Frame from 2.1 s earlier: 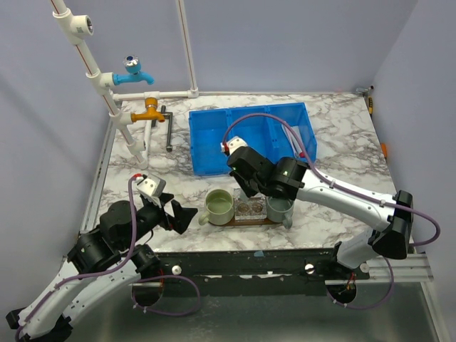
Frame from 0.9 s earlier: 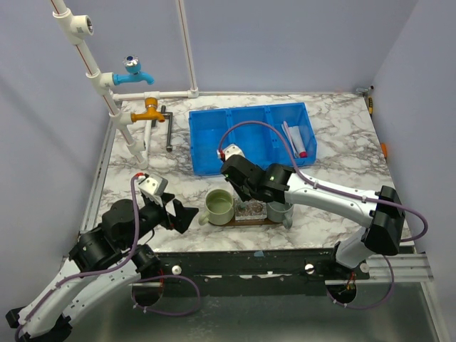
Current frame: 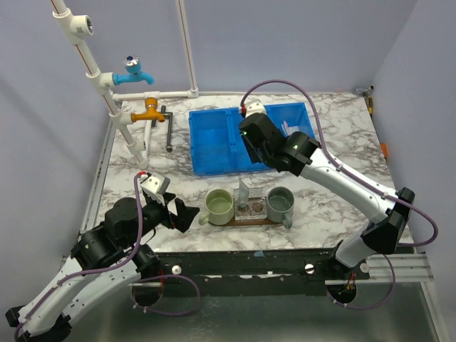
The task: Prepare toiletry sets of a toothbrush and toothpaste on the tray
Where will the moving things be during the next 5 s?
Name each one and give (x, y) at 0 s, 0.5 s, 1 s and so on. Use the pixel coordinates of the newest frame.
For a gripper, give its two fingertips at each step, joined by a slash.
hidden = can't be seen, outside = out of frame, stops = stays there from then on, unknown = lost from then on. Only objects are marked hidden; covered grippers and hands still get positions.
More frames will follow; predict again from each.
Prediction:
white toothpaste tube with red cap: (297, 141) (297, 141) (297, 141) (297, 141) (297, 141) (297, 140) (296, 140) (292, 130) (286, 119) (275, 116) (261, 119)
robot's left gripper: (176, 195)/(199, 208) (176, 195)/(199, 208) (176, 195)/(198, 208) (175, 195)/(198, 207) (175, 195)/(198, 207) (175, 195)/(198, 207) (175, 195)/(198, 207) (175, 195)/(198, 207) (180, 192)/(203, 204) (195, 182)/(216, 196) (212, 176)/(228, 191)
robot's right gripper: (254, 149)/(263, 145) (285, 140)/(294, 138) (285, 147)/(294, 146) (292, 146)/(300, 145) (296, 147)/(305, 146) (297, 149)/(306, 148) (299, 148)/(304, 148) (303, 132)/(308, 131) (295, 122)/(300, 122) (275, 128)/(278, 127) (262, 135)/(263, 134)

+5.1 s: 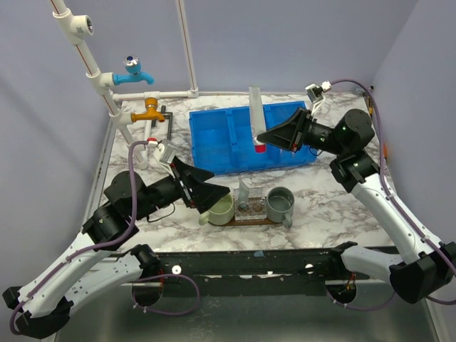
white toothpaste tube with red cap: (257, 119) (229, 136) (218, 141) (215, 145) (212, 151) (202, 165) (205, 178) (206, 188) (207, 193) (209, 196) (212, 199)
robot's left gripper: (215, 174)/(229, 188) (228, 167)/(233, 182) (237, 175)/(236, 190) (237, 179)/(237, 187) (238, 181)/(237, 187) (233, 192)/(233, 197) (225, 209)/(227, 215) (220, 218)/(222, 224) (219, 220)/(221, 226) (216, 224)/(219, 231) (211, 228)/(213, 234)
robot's right gripper: (258, 136)/(258, 135) (233, 156)/(231, 155) (221, 163)/(218, 161) (219, 168)/(216, 167) (221, 172)/(216, 169) (221, 172)/(216, 164) (215, 163)/(216, 152) (210, 171)/(213, 162) (208, 181)/(211, 172) (206, 186)/(207, 182) (211, 189)/(211, 189)

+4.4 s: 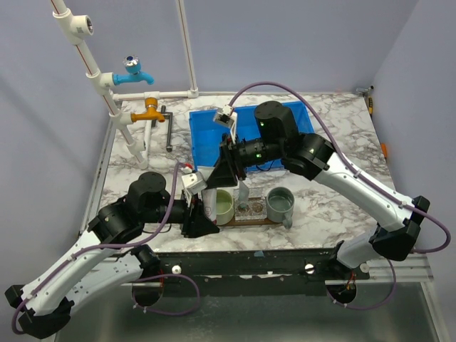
white toothpaste tube with red cap: (208, 195) (211, 198) (214, 201) (230, 193) (254, 179) (269, 177) (262, 179) (259, 181) (257, 183) (256, 188) (256, 193)
robot's left gripper: (217, 223)/(220, 229) (213, 227)/(215, 234) (208, 226)/(212, 233) (201, 209)/(211, 226) (182, 192)/(201, 210) (177, 193)/(197, 208) (175, 196)/(196, 211) stops
robot's right gripper: (205, 186)/(206, 181) (209, 188)/(209, 187) (216, 190)/(216, 190) (231, 186)/(231, 186) (260, 167)/(260, 167) (271, 170)/(271, 170) (263, 172)/(263, 172) (260, 174)/(260, 174) (258, 175)/(258, 175) (257, 180)/(257, 180) (257, 185)/(257, 185)

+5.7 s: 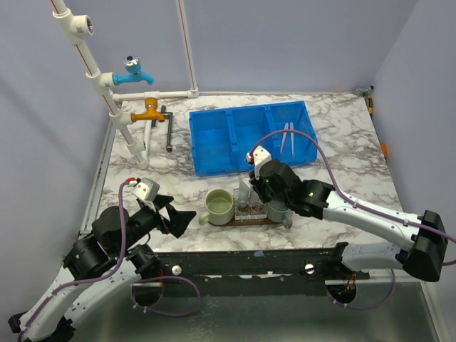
pink toothbrush: (284, 138) (284, 138) (284, 138) (284, 138) (284, 138) (284, 138) (284, 138) (284, 140) (284, 139) (285, 137) (289, 130)
robot's right gripper: (254, 186)/(256, 185) (255, 181)/(262, 175) (259, 159)/(269, 155) (285, 136)/(292, 135) (289, 134)/(294, 135) (281, 134)/(287, 134) (281, 142)/(287, 143) (281, 144)/(286, 144) (283, 143)/(283, 143) (286, 137)/(286, 137) (290, 128)/(290, 128)

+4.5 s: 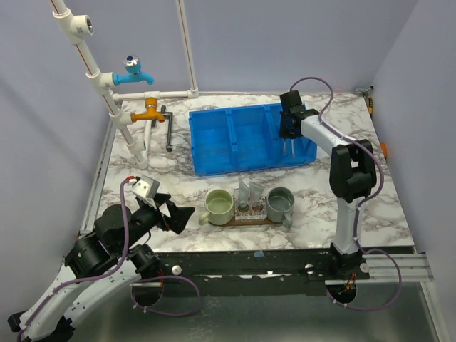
pink toothbrush: (285, 137) (289, 130) (278, 135) (250, 165) (235, 192) (230, 209) (230, 219) (232, 223) (232, 223) (232, 219) (225, 196)
robot's left gripper: (171, 196)/(193, 208) (173, 196)/(195, 207) (176, 196)/(199, 208) (183, 193)/(203, 207) (194, 193)/(212, 210) (207, 201)/(218, 221) (211, 209)/(217, 228) (214, 213)/(217, 222) (214, 216)/(216, 219) (214, 213)/(215, 215) (207, 198)/(208, 199)
robot's right gripper: (286, 137)/(286, 137) (290, 128)/(290, 128) (278, 136)/(278, 136) (250, 172)/(250, 172) (241, 194)/(241, 194) (235, 213)/(235, 213) (235, 221)/(235, 221) (236, 224)/(236, 224) (235, 223)/(235, 223) (234, 223)/(231, 216) (231, 195)/(234, 181)

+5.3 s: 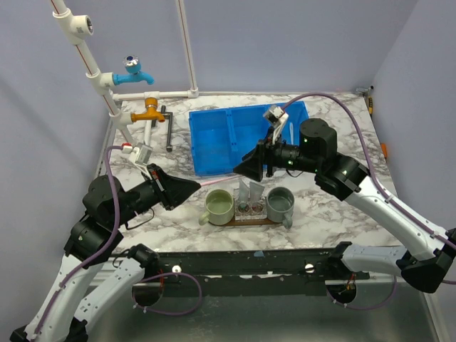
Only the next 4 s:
pink toothbrush: (219, 180) (214, 170) (217, 169) (217, 168) (217, 169) (223, 170) (234, 174) (258, 193) (268, 192)
robot's left gripper: (199, 183)/(200, 184) (195, 174)/(196, 175) (198, 171)/(199, 172) (198, 170)/(198, 171) (198, 170)/(198, 171) (198, 169)/(204, 177) (197, 175)/(206, 184) (199, 178)/(209, 187) (198, 183)/(210, 192)
robot's right gripper: (234, 167)/(242, 158) (241, 152)/(245, 150) (244, 153)/(242, 152) (244, 155)/(242, 154) (242, 155)/(242, 155) (243, 154)/(243, 154) (257, 160)/(257, 160) (275, 177)/(275, 177) (283, 177)/(283, 177)

